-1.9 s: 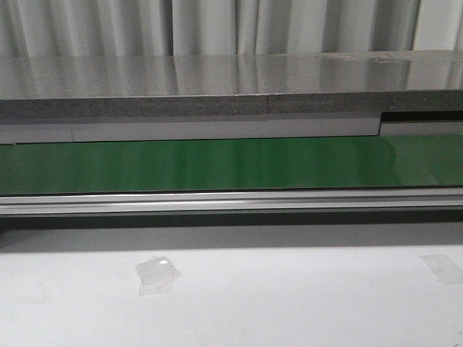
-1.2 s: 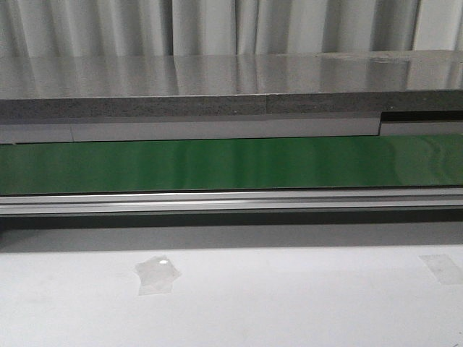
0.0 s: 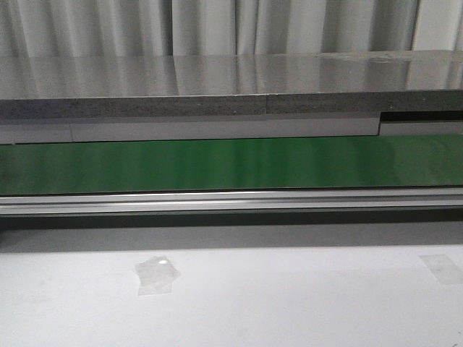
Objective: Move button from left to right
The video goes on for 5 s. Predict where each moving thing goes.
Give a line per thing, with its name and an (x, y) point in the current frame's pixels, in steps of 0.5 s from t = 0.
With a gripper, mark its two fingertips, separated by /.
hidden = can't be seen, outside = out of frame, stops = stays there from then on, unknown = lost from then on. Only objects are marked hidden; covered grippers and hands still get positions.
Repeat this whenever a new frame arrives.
black push button with yellow cap: hidden hidden hidden (20, 152) (45, 152) (78, 151) (111, 150) (146, 149) (179, 149) (213, 148) (246, 147)

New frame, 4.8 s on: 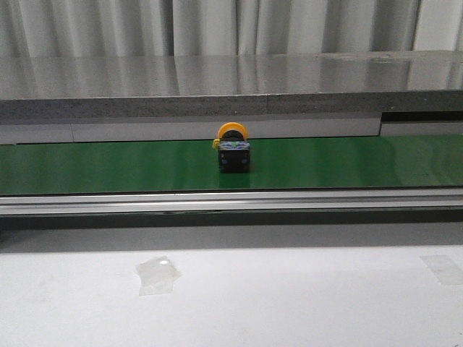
black push button with yellow cap: (233, 147) (267, 147) (301, 146) (335, 145) (369, 145) (392, 145) hidden hidden hidden hidden hidden
robot's right gripper: outside outside outside (427, 76)/outside (373, 118)/(424, 119) (385, 155)/(421, 152) (391, 103)/(419, 101) outside outside outside outside

